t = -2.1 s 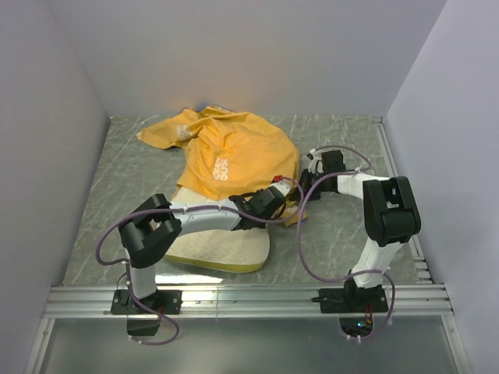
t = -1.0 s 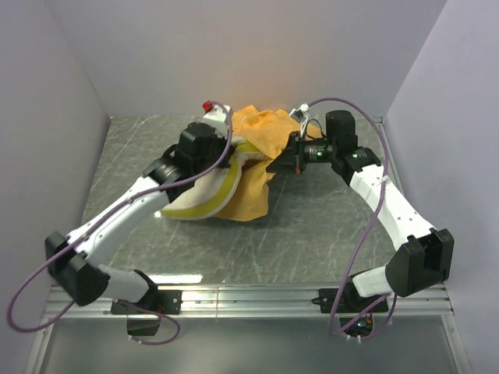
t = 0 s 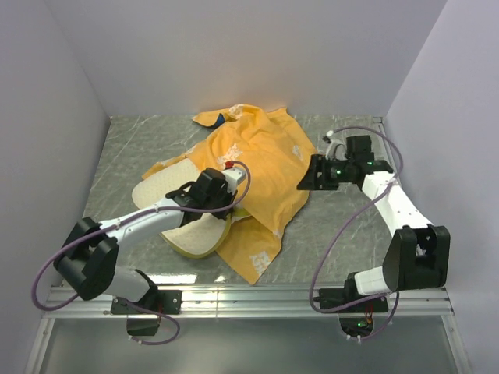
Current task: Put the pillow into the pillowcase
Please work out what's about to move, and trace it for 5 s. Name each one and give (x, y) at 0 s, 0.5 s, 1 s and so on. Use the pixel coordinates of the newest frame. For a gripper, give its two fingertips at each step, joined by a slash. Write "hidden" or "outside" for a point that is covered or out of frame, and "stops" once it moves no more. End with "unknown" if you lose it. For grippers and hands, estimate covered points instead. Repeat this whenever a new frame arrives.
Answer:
white pillow with yellow edge: (221, 190) (219, 189) (215, 184) (219, 184) (222, 185) (227, 181) (233, 177) (236, 172) (243, 176) (247, 195) (248, 199)
orange pillowcase: (251, 179) (248, 180) (246, 178) (255, 179) (264, 180) (267, 177) (270, 173) (271, 168) (288, 174) (291, 189) (289, 192)
robot's left gripper: (232, 209)/(232, 209) (223, 209)/(223, 209) (209, 208)/(209, 208) (208, 209)/(208, 209) (221, 203)/(221, 203) (239, 194)/(239, 194) (247, 184)/(247, 184) (247, 180)/(247, 180) (249, 174)/(249, 174) (238, 207)/(249, 214) (175, 165)/(192, 172)
robot's right gripper: (296, 188)/(308, 188) (305, 188)/(318, 196) (306, 136)/(319, 145) (304, 147)/(304, 147) (359, 155)/(359, 155) (338, 171)/(358, 175) (292, 203)/(311, 200) (279, 210)/(279, 210) (239, 232)/(239, 232) (274, 211)/(280, 200) (257, 152)/(272, 144)

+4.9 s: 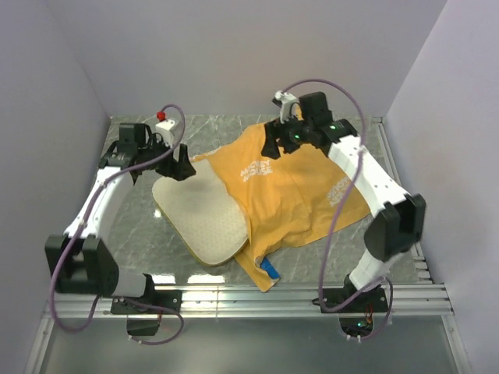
white pillow with yellow edge: (248, 199) (252, 199) (256, 198) (259, 199) (267, 200) (278, 205) (281, 206) (281, 206) (281, 202) (264, 215) (256, 221)
orange pillowcase: (288, 192) (294, 191) (303, 190) (303, 190) (300, 191) (312, 196) (317, 199) (314, 200) (314, 201) (301, 218) (296, 227)
robot's left gripper: (179, 165)/(196, 172) (187, 182)/(196, 185) (185, 180)/(200, 181) (188, 190)/(199, 186) (224, 176)/(224, 176) (215, 188)/(220, 183) (173, 174)/(184, 169) (197, 191)/(211, 193) (213, 194)/(213, 194) (191, 173)/(201, 176) (198, 165)/(212, 178)
robot's right gripper: (262, 154)/(277, 145) (228, 157)/(244, 147) (226, 168)/(236, 161) (222, 162)/(222, 162) (208, 169)/(208, 169) (223, 175)/(233, 166) (214, 204)/(229, 182) (251, 164)/(269, 151) (257, 189)/(263, 186) (251, 184)/(265, 177) (258, 161)/(273, 156)

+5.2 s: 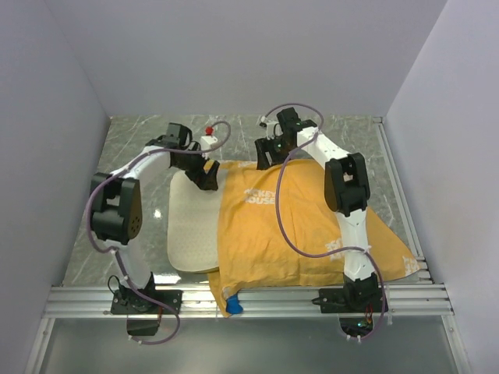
white pillow with yellow edge: (256, 221) (255, 224) (257, 238) (258, 240) (262, 231) (264, 225) (261, 215) (252, 201) (259, 213) (265, 223) (258, 217)
orange pillowcase: (296, 227) (296, 229) (301, 241) (302, 244) (300, 234) (298, 228) (287, 212) (268, 186) (279, 200) (287, 209) (277, 203)
robot's left gripper: (206, 175)/(218, 188) (214, 188)/(214, 188) (222, 204)/(222, 204) (226, 210)/(226, 210) (228, 200)/(228, 200) (229, 199)/(229, 199) (242, 189)/(242, 189) (247, 194)/(247, 194) (227, 209)/(227, 209) (212, 204)/(215, 227) (206, 225)/(208, 247)
robot's right gripper: (257, 172)/(271, 168) (263, 167)/(276, 165) (260, 170)/(271, 168) (253, 197)/(256, 197) (248, 174)/(248, 174) (241, 172)/(241, 172) (201, 163)/(201, 163) (177, 178)/(177, 178) (202, 157)/(210, 162) (286, 162)/(302, 157) (276, 202)/(291, 200)

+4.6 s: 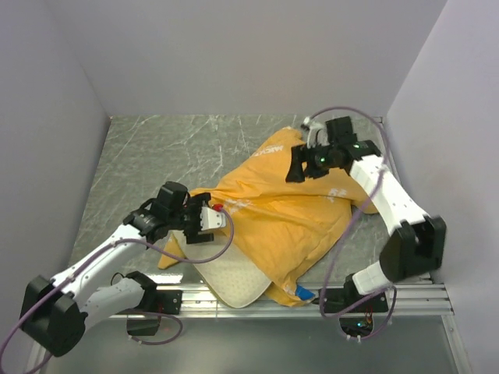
white pillow with yellow edge: (265, 224) (256, 215) (251, 193) (248, 193) (248, 192) (253, 172) (248, 166) (246, 167) (248, 167) (251, 168) (255, 172)
orange pillowcase: (288, 210) (274, 201) (268, 177) (264, 173) (264, 173) (263, 162) (259, 168) (251, 184) (255, 182) (256, 183) (253, 186)
robot's left gripper: (209, 208)/(211, 234) (206, 225)/(210, 244) (206, 175)/(214, 196) (245, 227)/(247, 255) (262, 243)/(262, 248) (253, 209)/(253, 209) (242, 171)/(242, 171) (252, 182)/(252, 182) (243, 176)/(243, 176) (233, 193)/(245, 209) (182, 208)/(190, 216)
robot's right gripper: (286, 181)/(301, 177) (272, 193)/(287, 192) (267, 156)/(284, 153) (293, 222)/(311, 217) (301, 239)/(318, 233) (290, 223)/(304, 217) (278, 198)/(278, 198) (255, 183)/(255, 183) (261, 217)/(261, 217) (270, 216)/(269, 207) (260, 211)/(269, 200)

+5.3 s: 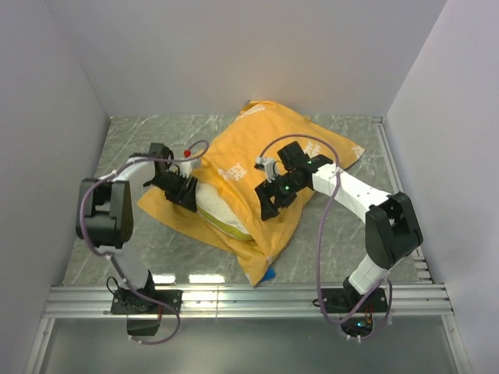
white pillow with yellow edge: (258, 171) (253, 167) (253, 166) (255, 162) (256, 162) (255, 162) (261, 162) (264, 167) (264, 164) (266, 164) (272, 168)
orange pillowcase: (257, 182) (260, 176) (262, 174) (264, 174) (271, 174) (272, 174) (275, 173) (276, 177) (272, 177) (274, 177) (264, 181)
robot's left gripper: (188, 206)/(197, 209) (153, 166)/(169, 166) (137, 179)/(153, 174) (145, 194)/(161, 188) (188, 184)/(203, 179) (210, 191)/(228, 187) (218, 182)/(232, 178) (212, 197)/(212, 197) (217, 192)/(232, 192) (217, 184)/(219, 183) (167, 180)/(167, 180)
robot's right gripper: (262, 219)/(274, 208) (212, 173)/(229, 152) (203, 210)/(216, 188) (218, 185)/(218, 185) (221, 161)/(221, 161) (214, 159)/(215, 159) (218, 152)/(218, 153) (219, 155)/(220, 155) (218, 145)/(218, 146) (225, 144)/(225, 144) (238, 159)/(238, 159)

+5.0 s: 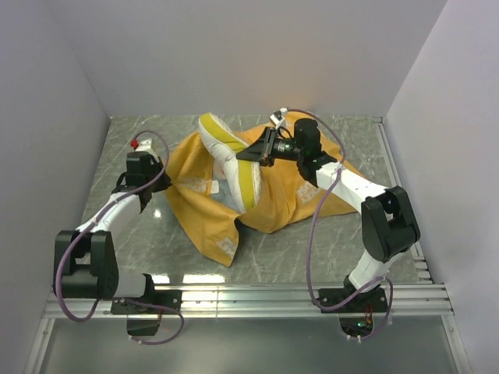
white pillow with yellow edge: (272, 168) (274, 169) (275, 170) (280, 169) (278, 168) (278, 169) (278, 170) (274, 175) (270, 191) stops
orange pillowcase: (263, 182) (275, 181) (278, 181) (286, 178) (285, 178) (284, 178) (283, 179) (275, 181) (273, 193) (276, 197) (276, 196)
robot's left gripper: (170, 179)/(170, 179) (204, 187)/(212, 193) (223, 183)/(233, 191) (222, 189)/(233, 191) (224, 193)/(233, 189) (226, 190)/(233, 187) (222, 189)/(222, 189) (182, 169)/(182, 169) (177, 152)/(177, 152) (171, 155)/(172, 155) (184, 208)/(193, 204)
robot's right gripper: (237, 156)/(238, 157) (236, 164)/(237, 164) (236, 162)/(237, 163) (239, 163)/(239, 164) (236, 160)/(236, 161) (232, 158)/(232, 159) (233, 161)/(233, 161) (237, 179)/(238, 179) (230, 227)/(231, 227) (240, 233)/(240, 233) (238, 232)/(238, 232)

